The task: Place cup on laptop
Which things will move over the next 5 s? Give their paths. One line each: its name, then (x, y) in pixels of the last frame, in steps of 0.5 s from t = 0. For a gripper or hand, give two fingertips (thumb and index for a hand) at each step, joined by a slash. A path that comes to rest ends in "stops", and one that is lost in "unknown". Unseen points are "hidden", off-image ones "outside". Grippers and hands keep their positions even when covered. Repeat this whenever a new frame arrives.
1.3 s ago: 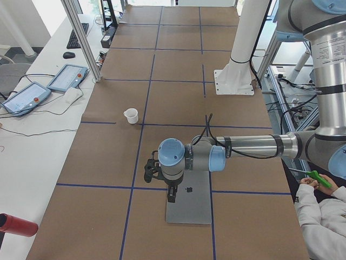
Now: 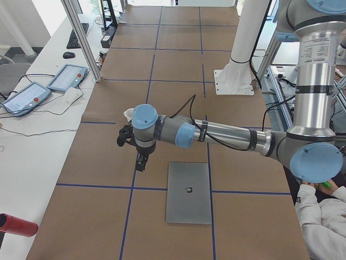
white cup with handle: (131, 116) (131, 116) (131, 116) (131, 116) (132, 115) (134, 115) (134, 113) (133, 112) (150, 137) (164, 158) (173, 170)
black robot gripper: (139, 171)/(142, 165) (124, 140)/(128, 139) (114, 118)/(119, 120) (115, 114)/(120, 116) (119, 113)/(122, 115) (123, 115)/(126, 116) (124, 114)/(126, 115) (122, 113)/(124, 114) (137, 139)/(140, 139) (151, 161)/(153, 160) (160, 175)/(162, 174)
human hand on the left: (312, 181)/(316, 184) (314, 181)/(318, 184) (314, 180)/(318, 184) (313, 179)/(316, 182) (310, 179)/(310, 180) (307, 180)/(303, 180) (307, 181)/(301, 181) (309, 181)/(303, 182) (311, 181)/(313, 183) (313, 181)/(319, 184) (315, 180)/(320, 183)
human hand on the right: (321, 177)/(316, 183) (320, 175)/(314, 182) (319, 174)/(312, 180) (319, 174)/(311, 179) (323, 173)/(313, 179) (330, 172)/(318, 178) (331, 174)/(318, 180) (332, 175)/(319, 180) (333, 174)/(320, 180) (331, 175)/(319, 181) (328, 178)/(318, 184)

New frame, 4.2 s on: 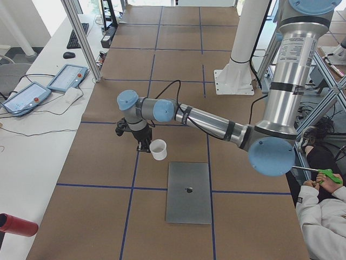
white cup with handle: (158, 149) (167, 162) (176, 175) (185, 187) stops
black robot gripper: (145, 152)/(148, 151) (154, 166)/(156, 165) (164, 180)/(165, 178) (173, 195)/(174, 192) (174, 196)/(175, 191) (169, 195)/(170, 190) (164, 199)/(166, 193) (163, 204)/(165, 198) (160, 201)/(161, 195) (156, 198)/(158, 192) (155, 199)/(157, 193)
human hand on the left: (312, 181)/(318, 184) (314, 181)/(319, 183) (315, 180)/(320, 182) (317, 179)/(321, 182) (320, 186)/(315, 177) (320, 185)/(312, 176) (319, 184)/(313, 177) (317, 186)/(316, 178) outside outside outside
human hand on the right: (334, 174)/(320, 180) (330, 176)/(319, 182) (327, 178)/(317, 184) (323, 181)/(316, 187) (323, 181)/(316, 186) (321, 177)/(316, 181) (320, 174)/(316, 178) (320, 174)/(316, 179) (321, 177)/(316, 181) (321, 179)/(316, 182) (321, 180)/(316, 183)

